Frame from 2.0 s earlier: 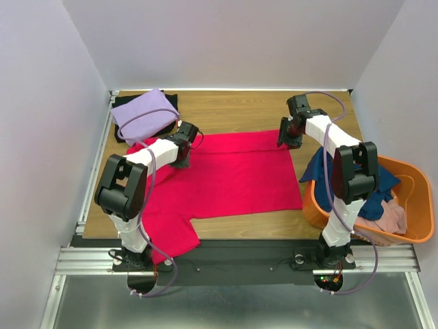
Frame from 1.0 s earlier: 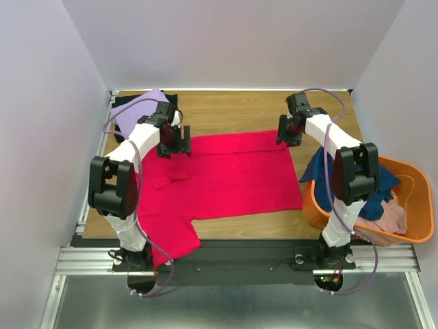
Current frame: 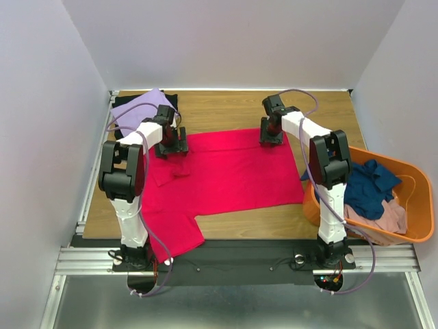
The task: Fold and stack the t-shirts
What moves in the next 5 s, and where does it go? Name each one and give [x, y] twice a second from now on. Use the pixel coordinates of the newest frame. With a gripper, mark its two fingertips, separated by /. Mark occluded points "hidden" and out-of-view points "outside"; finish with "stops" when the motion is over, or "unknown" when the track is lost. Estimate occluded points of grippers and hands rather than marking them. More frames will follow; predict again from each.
red t-shirt: [214, 182] [216, 170] [215, 168] stops
robot's left gripper: [167, 158]/[186, 154] [174, 144]/[192, 140] [167, 151]/[186, 147] [165, 179]/[186, 171] [162, 212]/[179, 196] [186, 228]/[201, 211] [189, 242]/[203, 228] [180, 242]/[192, 230] [180, 235]/[190, 223] [185, 228]/[187, 225] [188, 214]/[189, 213]
robot's right gripper: [264, 144]/[273, 145] [268, 129]/[279, 131] [262, 124]/[275, 125] [257, 125]/[270, 125] [271, 155]/[285, 157] [277, 162]/[291, 163] [275, 164]/[290, 164] [274, 165]/[289, 165] [273, 166]/[288, 167] stops

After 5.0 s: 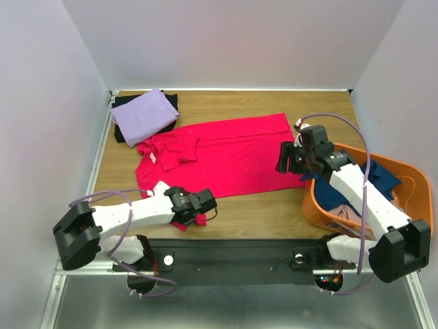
red t-shirt: [216, 165] [219, 158] [220, 158] [220, 155] stops
robot's left gripper: [188, 214]/[189, 213] [176, 185]/[177, 184] [179, 165]/[180, 164] [176, 160]/[177, 159] [166, 155]/[167, 154] [161, 154]/[163, 154] [163, 155]/[164, 155] stops
robot's right gripper: [275, 168]/[290, 168] [277, 169]/[293, 169] [270, 168]/[286, 168] [266, 184]/[281, 186] [267, 182]/[282, 186] [269, 173]/[284, 181] [273, 183]/[287, 193] [278, 180]/[291, 191] [282, 179]/[292, 187] [287, 183]/[288, 183] [287, 179]/[287, 179]

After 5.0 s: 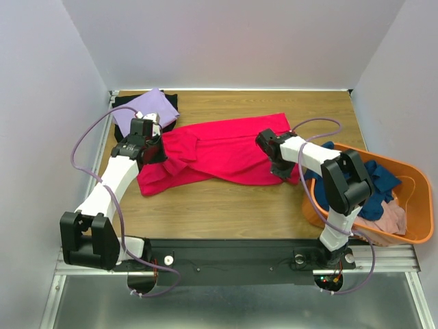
robot's left gripper: [164, 158]/[165, 157] [166, 162]/[167, 162] [167, 150]/[168, 150] [166, 141]/[167, 141] [165, 139]/[166, 139] [163, 137]/[164, 137] [149, 133]/[170, 128] [150, 136]/[170, 131] [161, 160]/[179, 154] [168, 172]/[186, 164] [183, 195]/[202, 186]
robot's right gripper: [286, 178]/[286, 178] [293, 179]/[293, 179] [284, 158]/[284, 158] [282, 145]/[282, 145] [279, 137]/[279, 137] [279, 133]/[279, 133] [270, 122]/[282, 124] [265, 131]/[280, 133] [237, 143]/[251, 145] [241, 149]/[255, 151] [253, 147]/[267, 148]

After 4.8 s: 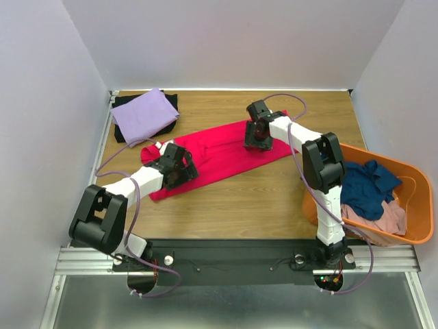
robot's left gripper: [178, 185]/[196, 176] [178, 179]/[198, 167] [170, 168]/[191, 165] [179, 159]/[196, 159] [186, 162]/[197, 162] [190, 164]/[194, 164] [188, 161]/[188, 161] [170, 156]/[170, 156] [165, 147]/[167, 146] [156, 147]/[177, 142] [186, 154]/[207, 150]
robot's right gripper: [249, 148]/[263, 150] [255, 146]/[269, 148] [254, 149]/[269, 150] [253, 153]/[267, 155] [253, 153]/[267, 155] [253, 154]/[267, 156] [253, 154]/[267, 156] [253, 154]/[267, 156] [253, 154]/[267, 156] [256, 150]/[270, 151] [260, 144]/[274, 146]

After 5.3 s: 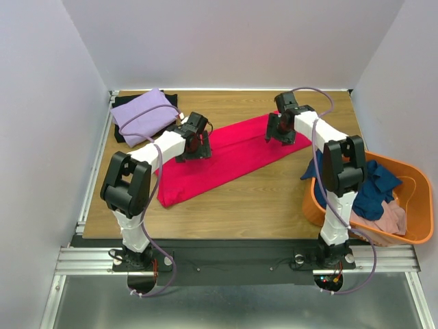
red t-shirt: [226, 156] [226, 157] [229, 159] [236, 173] [243, 188] [243, 188] [241, 186] [239, 182] [237, 177] stops
robot's left gripper: [185, 161]/[206, 158] [187, 164]/[207, 162] [191, 174]/[210, 170] [218, 196]/[239, 191] [232, 213]/[254, 209] [221, 179]/[243, 175] [223, 174]/[244, 173] [196, 157]/[217, 152] [190, 146]/[210, 140] [188, 135]/[207, 130] [182, 124]/[201, 118]
robot's right gripper: [268, 141]/[282, 144] [266, 143]/[280, 146] [265, 137]/[278, 140] [257, 128]/[271, 131] [241, 132]/[254, 134] [250, 137]/[265, 139] [251, 139]/[265, 141] [240, 133]/[254, 135] [228, 127]/[242, 129] [221, 128]/[238, 129] [221, 109]/[239, 110]

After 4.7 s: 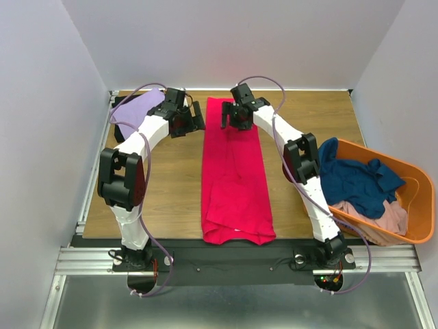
robot's left gripper: [185, 134]/[205, 128] [180, 110]/[200, 103] [181, 91]/[200, 84] [189, 94]/[205, 86] [194, 89]/[209, 80] [196, 89]/[210, 82] [197, 96]/[211, 89] [198, 100]/[212, 93] [199, 101]/[212, 95] [205, 107]/[218, 102] [200, 107]/[212, 102]
robot's right gripper: [221, 128]/[238, 129] [225, 94]/[246, 96] [231, 90]/[252, 92] [245, 95]/[263, 99] [241, 98]/[257, 104] [243, 101]/[259, 106] [244, 105]/[260, 111] [241, 109]/[251, 112] [241, 111]/[250, 113] [238, 113]/[247, 116] [238, 114]/[247, 116]

